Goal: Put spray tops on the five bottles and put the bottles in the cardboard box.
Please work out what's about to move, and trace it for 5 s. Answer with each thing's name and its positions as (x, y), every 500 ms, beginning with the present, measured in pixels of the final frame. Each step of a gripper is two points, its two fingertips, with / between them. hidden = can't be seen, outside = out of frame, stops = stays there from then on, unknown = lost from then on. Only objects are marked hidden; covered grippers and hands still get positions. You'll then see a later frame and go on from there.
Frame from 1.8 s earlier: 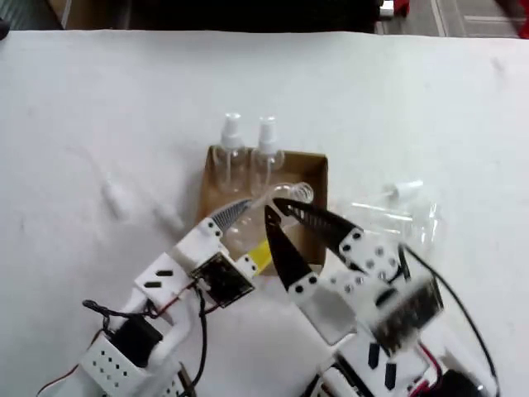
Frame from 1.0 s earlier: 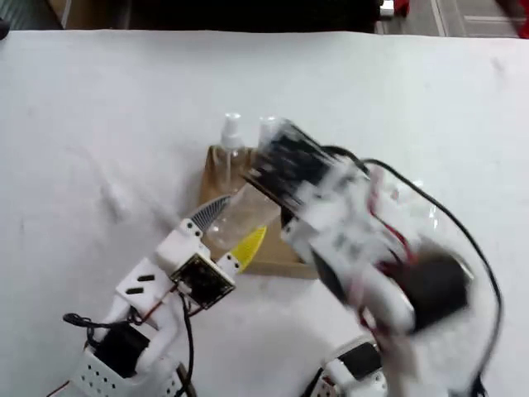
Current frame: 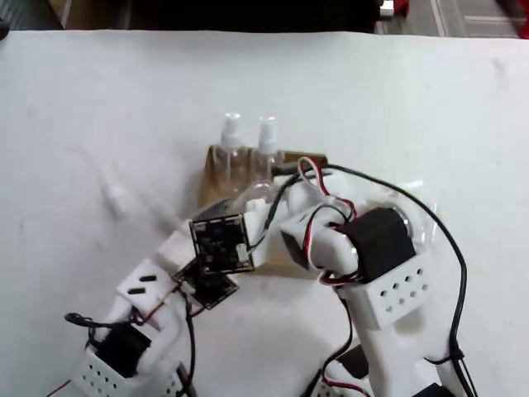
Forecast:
clear bottle without top: (246, 213) (246, 212) (245, 211) (245, 210) (244, 209) (243, 211) (239, 216) (226, 230) (217, 242) hidden (217, 246)
left gripper: (233, 198)/(267, 228) (234, 196)/(267, 227) (234, 194)/(268, 226) (235, 193)/(268, 225) (233, 192)/(267, 224) (233, 193)/(267, 225) (231, 196)/(264, 228) (222, 211)/(253, 244) (216, 225)/(246, 257) (203, 233)/(245, 272) (197, 227)/(249, 264)
right gripper: (263, 207)/(272, 170) (262, 205)/(270, 171) (261, 203)/(268, 172) (260, 201)/(267, 172) (260, 200)/(269, 167) (260, 199)/(271, 167) (256, 202)/(269, 173) (244, 214)/(255, 187) (233, 228)/(242, 202) (236, 232)/(246, 204) (246, 224)/(259, 193)

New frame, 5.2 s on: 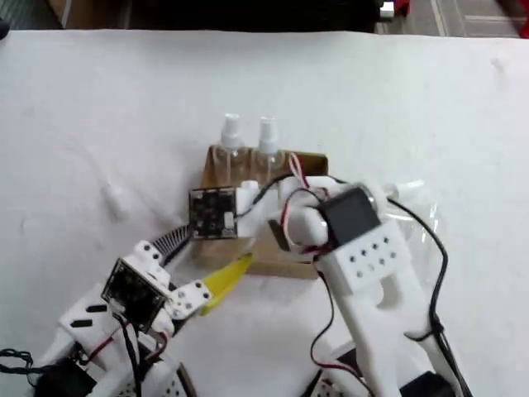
clear bottle without top: (217, 246) (218, 246) (216, 229) (214, 213) (212, 197) (212, 197) (212, 198) (215, 202) (218, 207) (242, 198) (296, 172)
left gripper: (198, 222)/(252, 253) (213, 218)/(258, 259) (211, 205)/(252, 242) (208, 192)/(246, 226) (206, 179)/(241, 209) (204, 178)/(240, 208) (201, 179)/(238, 208) (186, 187)/(233, 213) (172, 195)/(227, 217) (158, 202)/(221, 221) (138, 201)/(204, 212)
right gripper: (250, 219)/(264, 187) (274, 222)/(286, 184) (261, 198)/(285, 172) (248, 174)/(284, 159) (236, 150)/(283, 146) (232, 149)/(267, 148) (228, 149)/(252, 150) (224, 151)/(246, 150) (219, 153)/(240, 150) (241, 143)/(262, 140) (302, 119)/(324, 118)

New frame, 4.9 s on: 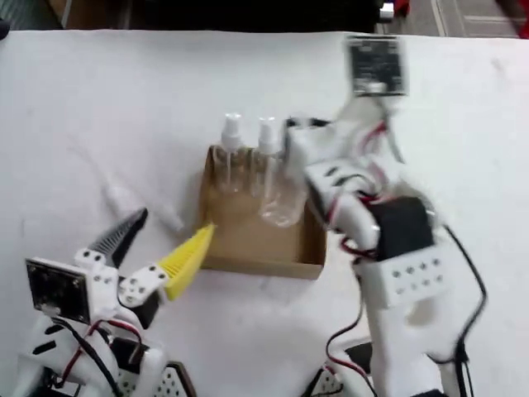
clear bottle without top: (286, 176) (323, 161) (314, 164) (312, 166) (309, 167) (305, 165) (305, 165) (304, 167) stops
left gripper: (146, 208)/(214, 224) (113, 179)/(170, 175) (114, 176)/(152, 171) (115, 178)/(153, 172) (117, 179)/(155, 173) (121, 175)/(157, 170) stops
right gripper: (290, 120)/(312, 120) (334, 118)/(356, 116) (321, 133)/(342, 129) (316, 136)/(334, 132) (310, 139)/(327, 136) (302, 137)/(319, 133) (301, 137)/(318, 133) (299, 140)/(316, 135) (297, 142)/(314, 137) (297, 144)/(314, 139) (298, 144)/(323, 137)

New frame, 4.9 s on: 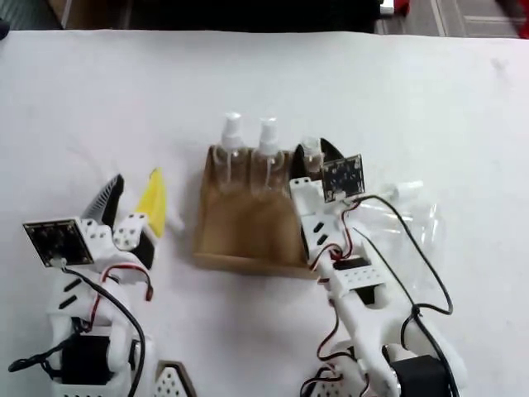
left gripper: (121, 174)/(158, 168) (121, 174)/(158, 168) (121, 174)/(158, 168) (121, 174)/(158, 168) (122, 172)/(158, 167) (127, 173)/(163, 170) (120, 203)/(158, 213) (98, 202)/(137, 220) (66, 180)/(106, 203) (81, 164)/(113, 184) (78, 162)/(106, 172)
right gripper: (299, 144)/(321, 137) (296, 146)/(331, 136) (293, 151)/(335, 140) (309, 153)/(353, 142) (360, 145)/(403, 148) (393, 131)/(431, 146) (401, 159)/(430, 178) (397, 171)/(425, 188) (384, 171)/(416, 184) stops

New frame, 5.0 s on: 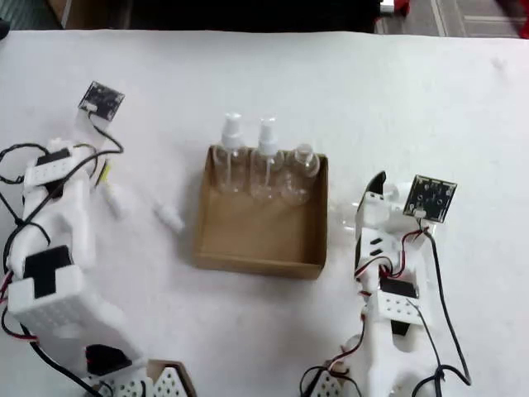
white spray top: (109, 190) (105, 193) (101, 197) (98, 199) (98, 200) (98, 201) hidden hidden hidden hidden hidden
white spray top: (162, 211) (160, 214) (158, 218) stops
left gripper: (78, 162)/(106, 172) (79, 168)/(102, 178) (80, 175)/(99, 184) (81, 183)/(97, 195) (84, 204)/(105, 226) (87, 224)/(112, 257) (86, 231)/(111, 267) (83, 229)/(104, 262) (80, 228)/(98, 257) (85, 236)/(103, 265) (99, 239)/(111, 253)
right gripper: (384, 171)/(416, 184) (384, 171)/(416, 184) (384, 171)/(416, 184) (384, 171)/(416, 184) (384, 171)/(416, 184) (384, 171)/(416, 184) (382, 172)/(413, 183) (379, 173)/(410, 183) (375, 173)/(406, 182) stops

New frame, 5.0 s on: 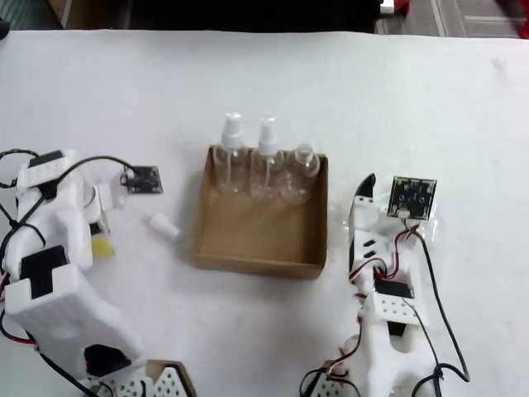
white spray top: hidden hidden hidden (210, 146) hidden hidden hidden hidden hidden hidden (298, 69)
left gripper: (99, 239)/(111, 253) (92, 218)/(103, 232) (142, 179)/(157, 195) (192, 140)/(212, 159) (251, 116)/(273, 136) (317, 100)/(337, 123) (369, 105)/(388, 135) (371, 117)/(388, 147) (374, 130)/(388, 157) (356, 115)/(371, 142) (298, 46)/(320, 66)
right gripper: (374, 174)/(404, 182) (374, 174)/(404, 182) (377, 173)/(399, 179) (380, 172)/(393, 175) (359, 179)/(369, 180) (323, 191)/(331, 189) (301, 192)/(310, 188) (317, 186)/(327, 183) (346, 180)/(355, 178) (364, 170)/(372, 169) (370, 165)/(378, 165)

